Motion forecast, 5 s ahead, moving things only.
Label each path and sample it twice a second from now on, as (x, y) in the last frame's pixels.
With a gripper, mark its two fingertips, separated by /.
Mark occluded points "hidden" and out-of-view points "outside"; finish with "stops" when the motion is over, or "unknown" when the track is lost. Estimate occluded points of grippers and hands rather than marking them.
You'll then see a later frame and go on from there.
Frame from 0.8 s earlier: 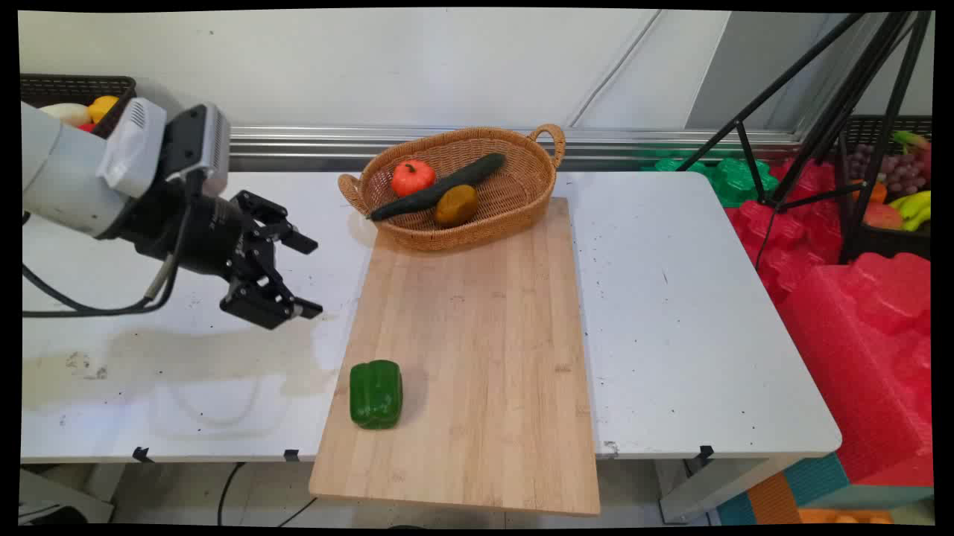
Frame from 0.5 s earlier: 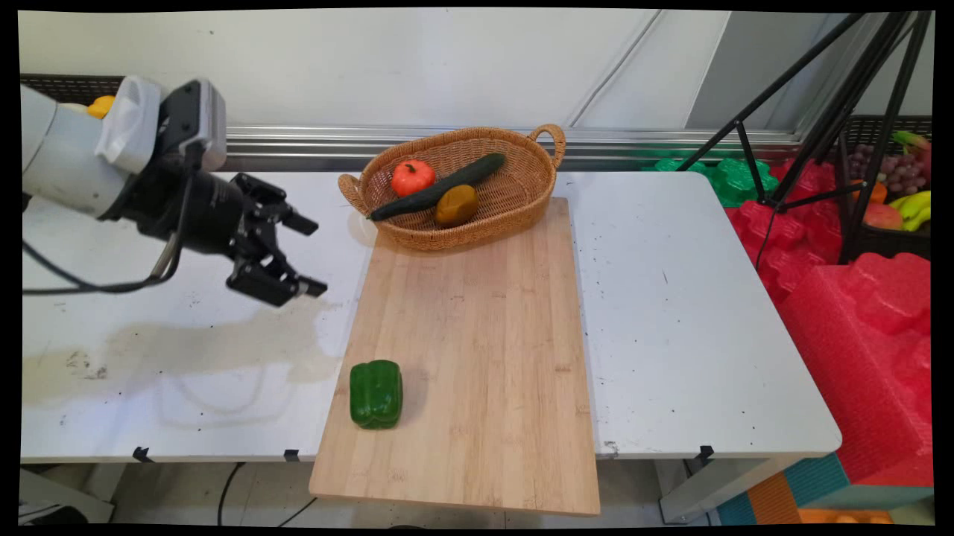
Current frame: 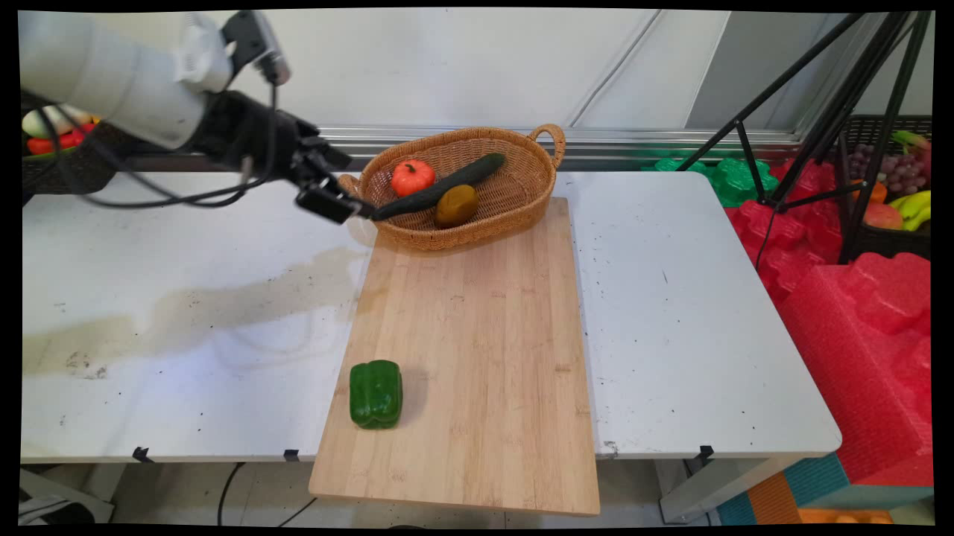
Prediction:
dark green cucumber: (440, 188) (440, 188) (440, 188) (440, 188) (440, 188) (435, 184) (439, 149) (453, 141) (456, 189) (447, 245) (446, 274)
black robot gripper: (373, 213)/(350, 161) (408, 175)/(380, 135) (426, 184)/(399, 153) (432, 203)/(407, 175) (425, 209)/(408, 188) (417, 207)/(404, 189) (420, 173)/(407, 155) (429, 171)/(416, 151) (422, 225)/(411, 203) (408, 279)/(402, 255) (408, 302)/(402, 280)

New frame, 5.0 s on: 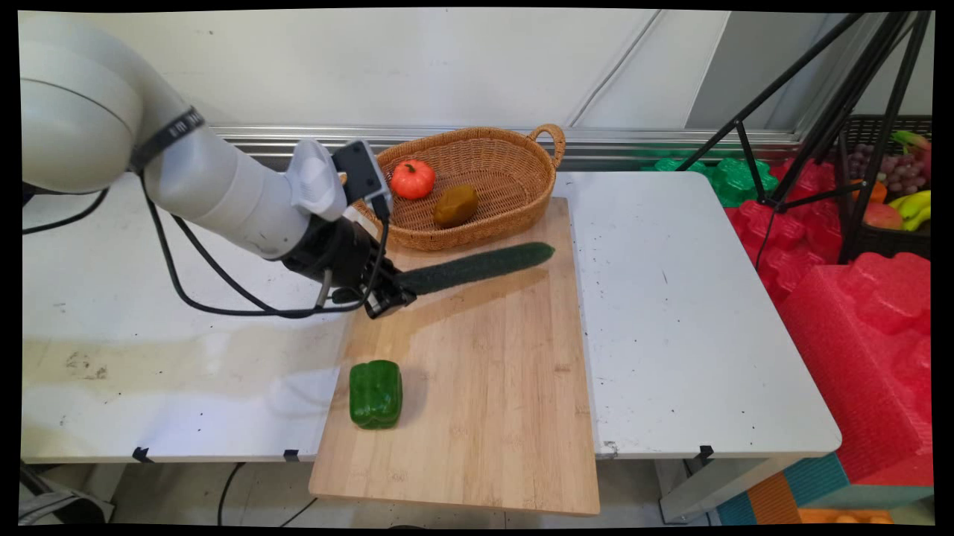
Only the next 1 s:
dark green cucumber: (446, 274) (453, 285) (459, 296)
black robot gripper: (408, 302)/(402, 280) (416, 310)/(410, 289) (423, 318)/(417, 297)

